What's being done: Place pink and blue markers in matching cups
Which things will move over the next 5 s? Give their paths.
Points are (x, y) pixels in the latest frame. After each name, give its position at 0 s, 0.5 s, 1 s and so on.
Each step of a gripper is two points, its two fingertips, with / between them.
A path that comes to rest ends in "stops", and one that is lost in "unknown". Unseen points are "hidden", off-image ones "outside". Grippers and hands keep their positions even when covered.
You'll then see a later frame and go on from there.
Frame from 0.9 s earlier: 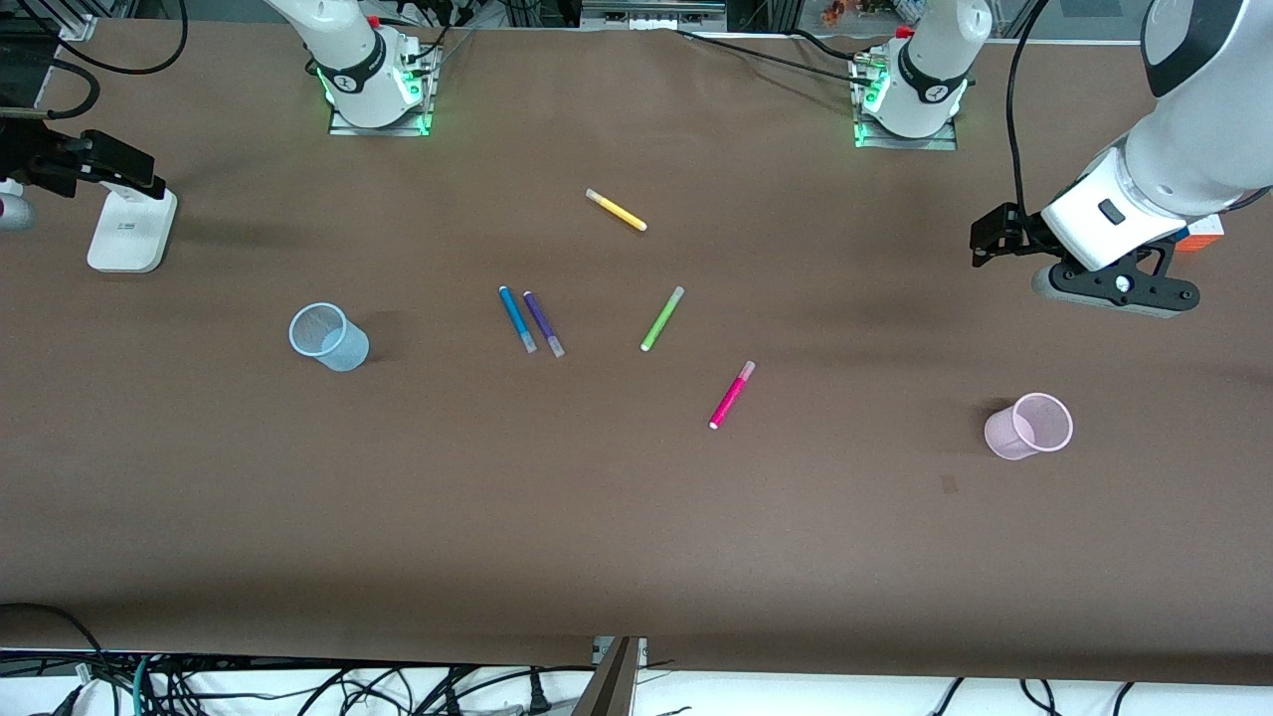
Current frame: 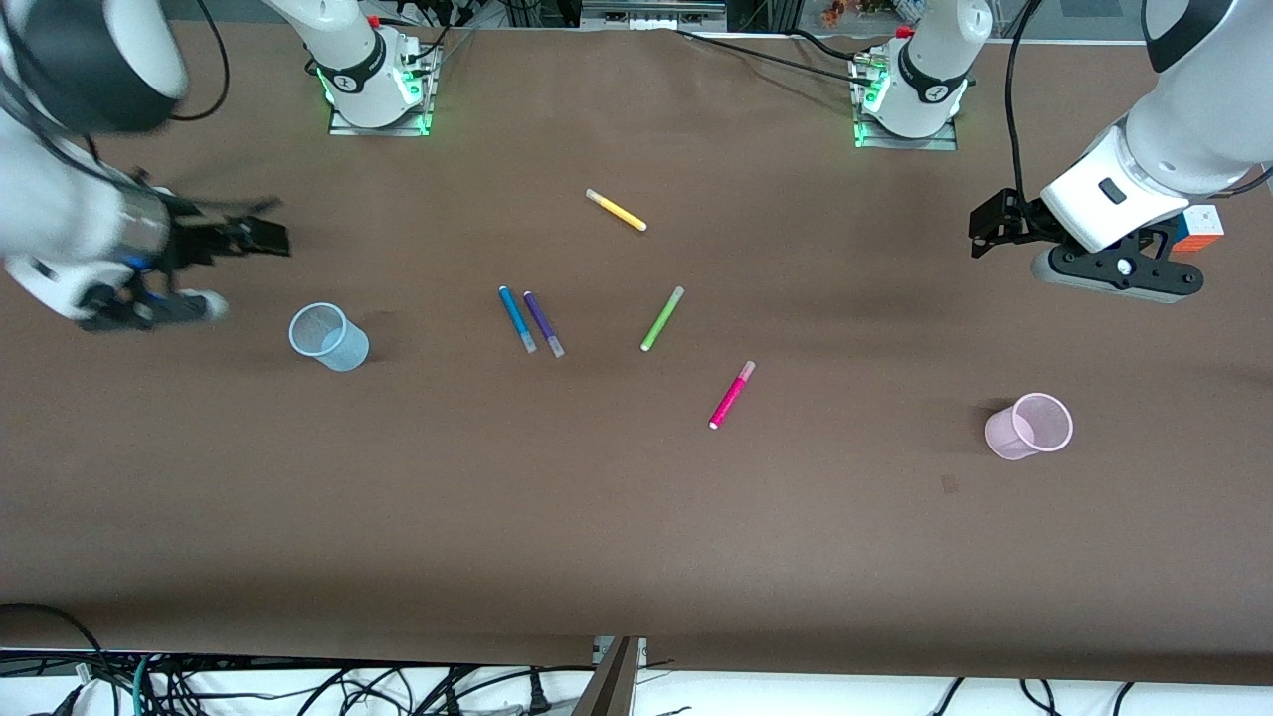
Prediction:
blue marker: (517, 318) (517, 318) (517, 318) (517, 318) hidden hidden hidden hidden (330, 328) stops
robot's left gripper: (976, 250)/(1054, 264) (974, 253)/(1051, 267) (969, 253)/(1045, 267) (839, 288)/(907, 302) (750, 337)/(807, 352) (718, 353)/(772, 366) (705, 380)/(755, 396) (700, 386)/(748, 402) (718, 399)/(734, 404) (780, 399)/(791, 403) (927, 381)/(938, 388)
robot's right gripper: (214, 258)/(285, 250) (357, 329)/(418, 313) (456, 364)/(509, 344) (481, 364)/(531, 348) (493, 356)/(539, 341) (511, 351)/(528, 346) (466, 364)/(475, 359) (368, 336)/(376, 327) (341, 341)/(343, 330) (344, 328)/(344, 318) (326, 344)/(328, 307)

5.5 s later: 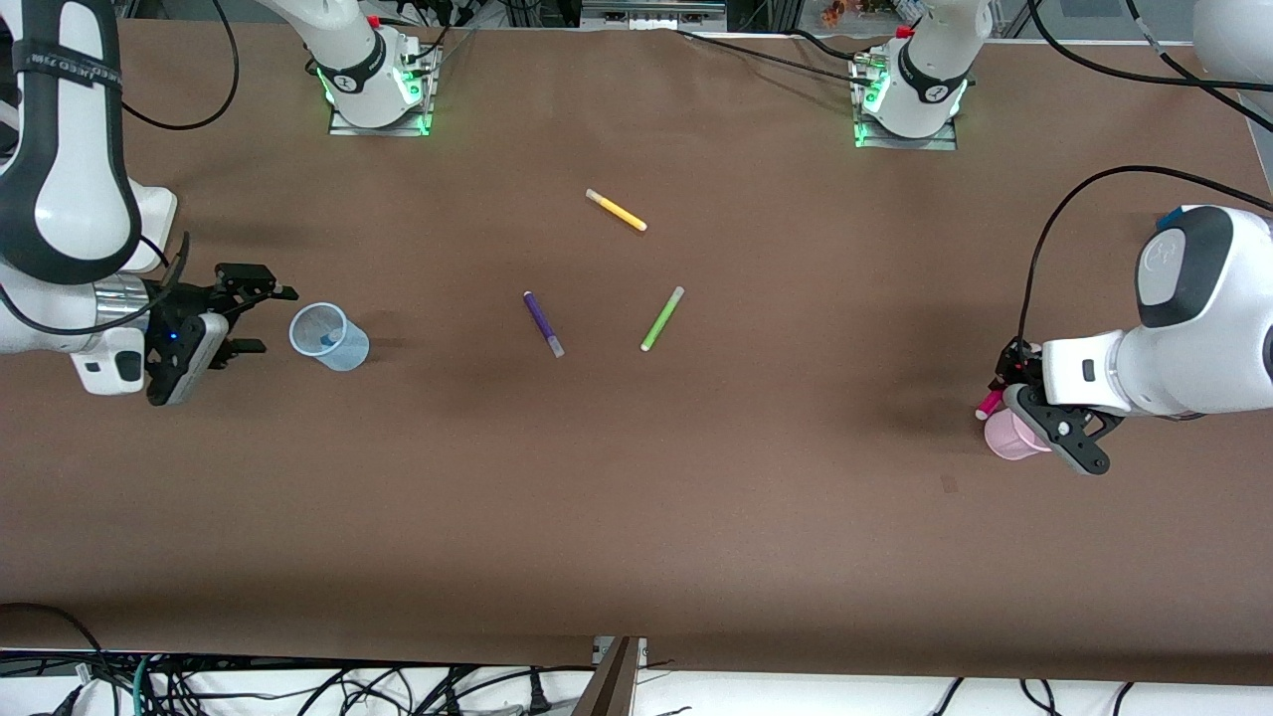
pink marker: (999, 396) (1013, 402) (1028, 408) (1042, 414) (1036, 412) (1026, 420) (1017, 427) stops
robot's left gripper: (994, 384)/(1003, 393) (1011, 392)/(1019, 402) (1041, 406)/(1045, 417) (1019, 408)/(1022, 419) (1013, 407)/(1015, 418) (1027, 408)/(1033, 437) (1052, 386)/(1081, 448) (1031, 298)/(1091, 346) (949, 246)/(1025, 276) (946, 237)/(1026, 266) (957, 227)/(1037, 254)
robot's right gripper: (264, 344)/(294, 295) (208, 303)/(271, 287) (141, 224)/(219, 223) (40, 148)/(128, 156) (76, 156)/(161, 162) stops

